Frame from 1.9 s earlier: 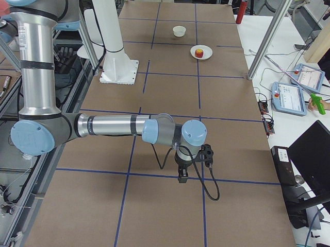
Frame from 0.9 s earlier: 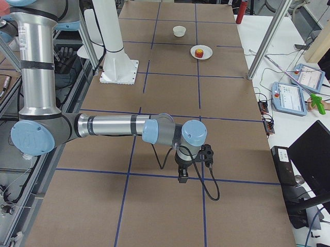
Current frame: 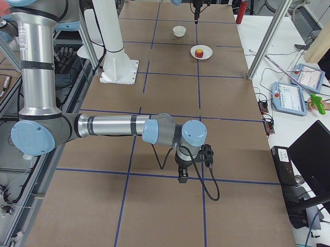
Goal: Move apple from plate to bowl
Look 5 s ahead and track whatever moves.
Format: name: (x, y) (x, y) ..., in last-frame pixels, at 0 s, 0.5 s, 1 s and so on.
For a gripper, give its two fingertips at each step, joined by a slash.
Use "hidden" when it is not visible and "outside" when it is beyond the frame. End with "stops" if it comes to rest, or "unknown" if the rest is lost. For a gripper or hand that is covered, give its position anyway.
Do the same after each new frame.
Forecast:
red-yellow apple: (199, 53) (199, 53) (199, 53) (199, 53) (199, 53) (199, 53) (199, 53) (199, 45) (199, 36) (190, 30) (184, 26)
right gripper: (196, 24)/(196, 19) (197, 39)/(197, 34) (198, 47)/(198, 42) (199, 52)/(199, 47) (199, 54)/(199, 49) (200, 55)/(199, 50) (200, 56)/(200, 51) (200, 47)/(199, 43) (200, 39)/(199, 34) (190, 32)/(190, 27) (184, 29)/(184, 24)

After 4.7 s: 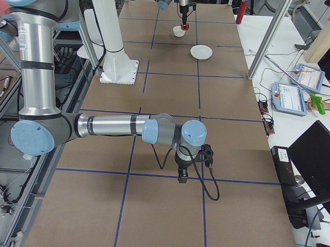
red-yellow apple: (185, 26) (183, 27) (182, 27) (180, 28) (180, 28) stops
right gripper: (185, 28)/(185, 24) (183, 29)/(183, 25) (182, 29)/(182, 25) (180, 30)/(181, 25) (180, 30)/(180, 25) (180, 29)/(180, 25) (179, 28)/(180, 24) (186, 19)/(186, 15) outside outside outside

